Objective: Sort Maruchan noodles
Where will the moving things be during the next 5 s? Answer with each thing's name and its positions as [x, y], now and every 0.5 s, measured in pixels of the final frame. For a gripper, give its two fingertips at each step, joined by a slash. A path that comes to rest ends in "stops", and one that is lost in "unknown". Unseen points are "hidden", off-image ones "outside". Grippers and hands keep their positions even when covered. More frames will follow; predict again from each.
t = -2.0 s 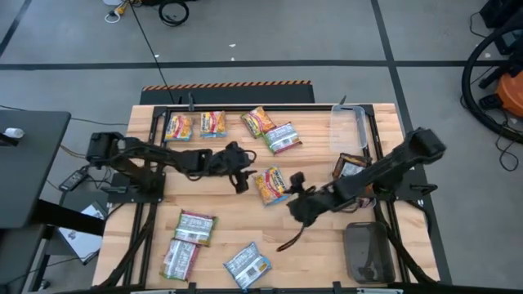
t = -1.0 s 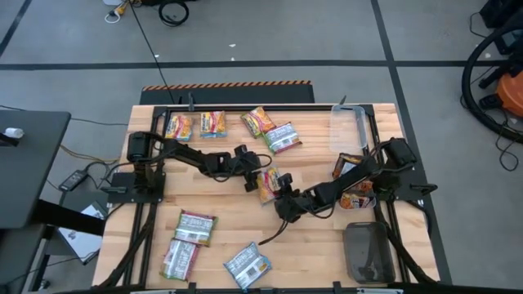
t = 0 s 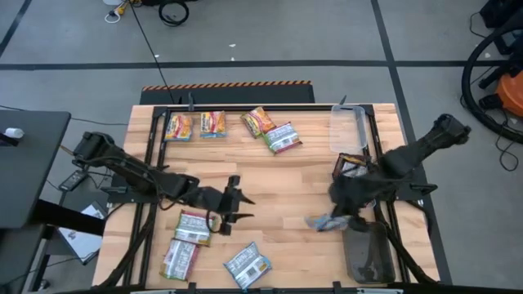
blue and yellow noodle packet: [327, 222] [350, 239] [360, 240] [361, 223] [363, 218] [364, 218] [366, 218] stops
blue and yellow noodle packet: [248, 265] [248, 265] [248, 265] [248, 265] [248, 265] [248, 265] [248, 265] [248, 265] [264, 261] [269, 261] [269, 259]
dark gray plastic container: [369, 252] [367, 252] [365, 249] [364, 247] [363, 241] stops
robot's left gripper: [255, 204]/[253, 214] [245, 215]/[242, 227] [248, 211]/[245, 223] [252, 201]/[250, 212] [264, 195]/[263, 206] [254, 216]/[254, 226] [227, 258]/[228, 268] [229, 275]/[230, 286] [250, 231]/[251, 241] [257, 244]/[258, 254] [259, 232]/[261, 242]
robot's right gripper: [334, 219]/[334, 218] [371, 243]/[371, 243] [371, 233]/[371, 233] [370, 215]/[370, 215] [376, 209]/[377, 205] [352, 202]/[352, 197] [300, 234]/[298, 227] [278, 255]/[275, 248] [285, 247]/[282, 239] [289, 272]/[283, 262] [284, 267]/[278, 258]

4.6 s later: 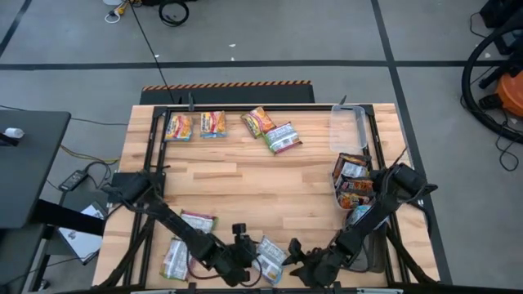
blue and yellow noodle packet: [269, 261] [269, 258] [268, 256] [279, 252] [331, 237] [359, 224] [360, 226] [363, 227] [366, 228] stops
robot's left gripper: [258, 243]/[259, 253] [257, 230]/[259, 239] [255, 230]/[257, 240] [244, 219]/[246, 229] [233, 213]/[237, 224] [248, 204]/[252, 215] [244, 179]/[247, 192] [216, 147]/[222, 157] [207, 127]/[212, 136] [201, 128]/[205, 136] [206, 136]/[206, 136]
robot's right gripper: [290, 275]/[283, 265] [281, 264]/[276, 255] [274, 257]/[270, 248] [277, 253]/[276, 250] [340, 241]/[340, 238] [364, 226]/[365, 223] [365, 225]/[367, 217] [356, 212]/[357, 201] [322, 202]/[322, 189] [305, 196]/[305, 183] [287, 179]/[287, 165]

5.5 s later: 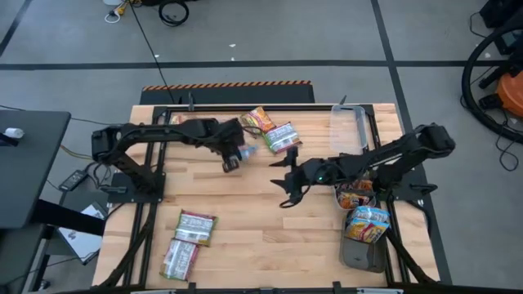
blue and yellow noodle packet: [243, 151] [260, 173] [263, 179] [289, 198] [320, 217] [355, 229] [358, 233] [358, 236] hidden hidden hidden
robot's left gripper: [235, 153]/[235, 153] [254, 175]/[254, 175] [261, 178]/[261, 178] [254, 169]/[255, 179] [241, 168]/[243, 180] [247, 200]/[242, 214] [244, 199]/[242, 212] [210, 165]/[216, 174] [177, 140]/[184, 145] [172, 134]/[179, 143] [182, 141]/[182, 142]
robot's right gripper: [270, 180]/[269, 165] [262, 183]/[260, 166] [265, 187]/[264, 173] [270, 188]/[269, 180] [337, 232]/[337, 222] [367, 243]/[369, 234] [362, 240]/[364, 227] [358, 241]/[360, 224] [332, 231]/[333, 213] [326, 232]/[327, 214] [323, 227]/[324, 209]

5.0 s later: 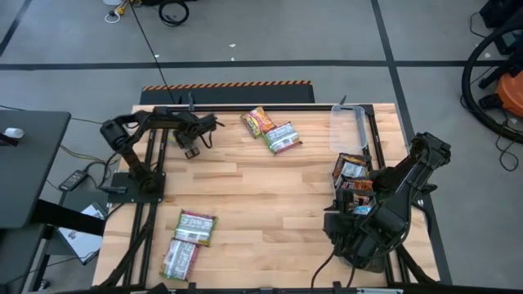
blue and yellow noodle packet: [181, 131] [231, 162] [262, 185] [262, 187] [265, 184] [265, 183] [262, 184] [289, 204] [336, 236] [358, 250] [361, 254]
robot's left gripper: [180, 140]/[181, 142] [232, 166]/[232, 166] [251, 187]/[253, 192] [221, 160]/[225, 166] [214, 169]/[217, 175] [218, 171]/[221, 177] [221, 173]/[224, 180] [221, 184]/[223, 191] [223, 197]/[224, 204] [232, 210]/[232, 219] [235, 205]/[235, 213]
robot's right gripper: [324, 228]/[325, 209] [306, 215]/[305, 198] [284, 219]/[283, 202] [247, 208]/[251, 193] [273, 199]/[277, 186] [274, 200]/[273, 187] [270, 188]/[269, 183] [276, 207]/[276, 207] [341, 240]/[341, 240] [372, 253]/[372, 253] [372, 253]/[373, 250]

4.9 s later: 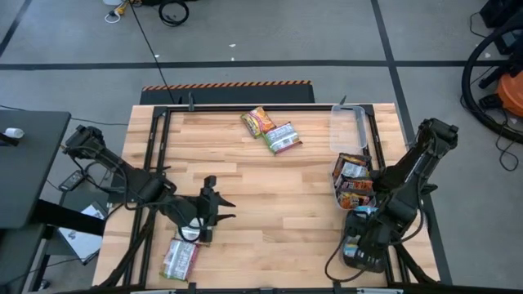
green and pink noodle packet: [282, 138] [282, 138] [282, 138] [283, 136] [288, 134] hidden hidden [352, 138] [350, 139] [343, 137] [335, 138]
robot's left gripper: [235, 207]/[235, 216] [237, 186]/[238, 194] [222, 177]/[224, 184] [216, 186]/[218, 192] [218, 182]/[220, 188] [228, 177]/[229, 183] [238, 166]/[240, 172] [238, 160]/[240, 167] [238, 158]/[241, 164] stops
robot's right gripper: [365, 253]/[366, 251] [344, 223]/[345, 217] [275, 181]/[275, 172] [268, 148]/[270, 139] [276, 143]/[278, 138] [296, 136]/[296, 135] [336, 111]/[336, 111] [344, 134]/[344, 134] [334, 136]/[334, 136] [330, 139]/[330, 138] [332, 134]/[332, 134]

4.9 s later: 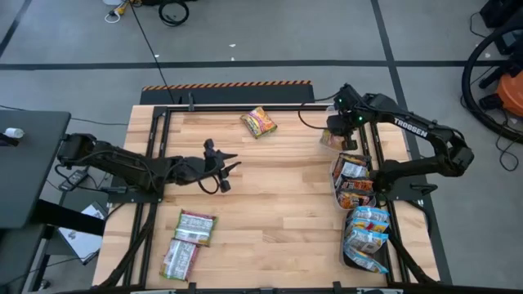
green and pink noodle packet: [336, 138] [335, 138] [337, 131] [341, 124] [343, 121] [344, 119] [342, 119] stops
robot's right gripper: [332, 134]/[332, 134] [330, 137]/[330, 136] [333, 136]/[332, 135] [338, 115]/[339, 115] [336, 114]/[336, 114] [339, 112]/[339, 112] [336, 116]/[336, 116] [341, 102]/[341, 101] [344, 100]/[349, 93] [345, 94]/[351, 87] [319, 104]/[324, 96]

